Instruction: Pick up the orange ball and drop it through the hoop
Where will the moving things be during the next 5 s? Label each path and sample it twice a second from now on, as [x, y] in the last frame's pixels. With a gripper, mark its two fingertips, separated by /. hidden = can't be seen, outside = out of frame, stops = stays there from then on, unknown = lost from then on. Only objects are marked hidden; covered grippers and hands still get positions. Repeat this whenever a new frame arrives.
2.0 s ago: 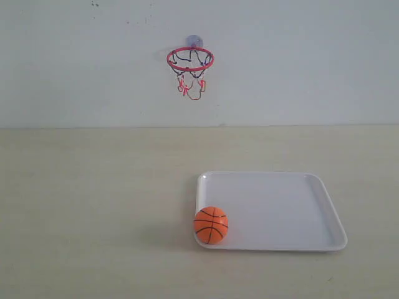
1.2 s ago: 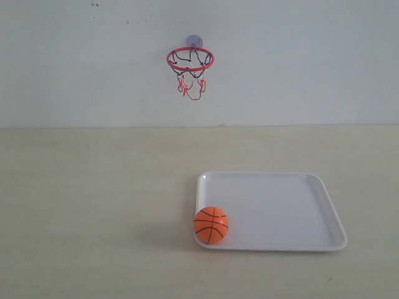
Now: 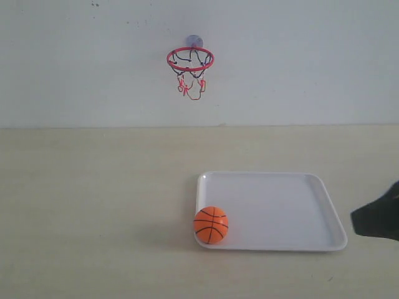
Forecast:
small orange basketball: [211, 225] [211, 225] [211, 225] [209, 226] [208, 227] [211, 187] [216, 89] [198, 57] [197, 45] [198, 44] [198, 42]
robot's right gripper: [362, 228]/[371, 227] [247, 186]/[279, 184] [198, 201]/[234, 194] [188, 217]/[223, 210] [191, 231]/[221, 223] [191, 206]/[219, 199] [199, 89]/[228, 89] [181, 53]/[207, 58] [183, 40]/[209, 46] [191, 25]/[216, 35] [186, 32]/[210, 45]

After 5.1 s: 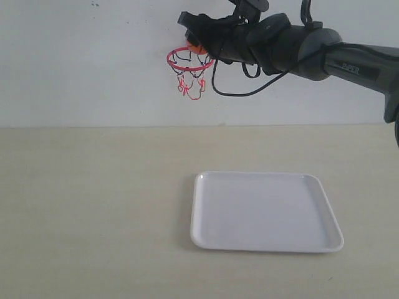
small orange basketball: [198, 42] [187, 80] [179, 141] [178, 181] [178, 230] [181, 265] hidden hidden hidden hidden [295, 298]
robot's right gripper: [187, 33]/[210, 46] [184, 30]/[212, 45] [194, 44]/[217, 51] [233, 128]/[233, 128] [242, 276]/[243, 277] [259, 288]/[260, 288] [298, 218]/[298, 218] [391, 196]/[391, 196] outside outside outside

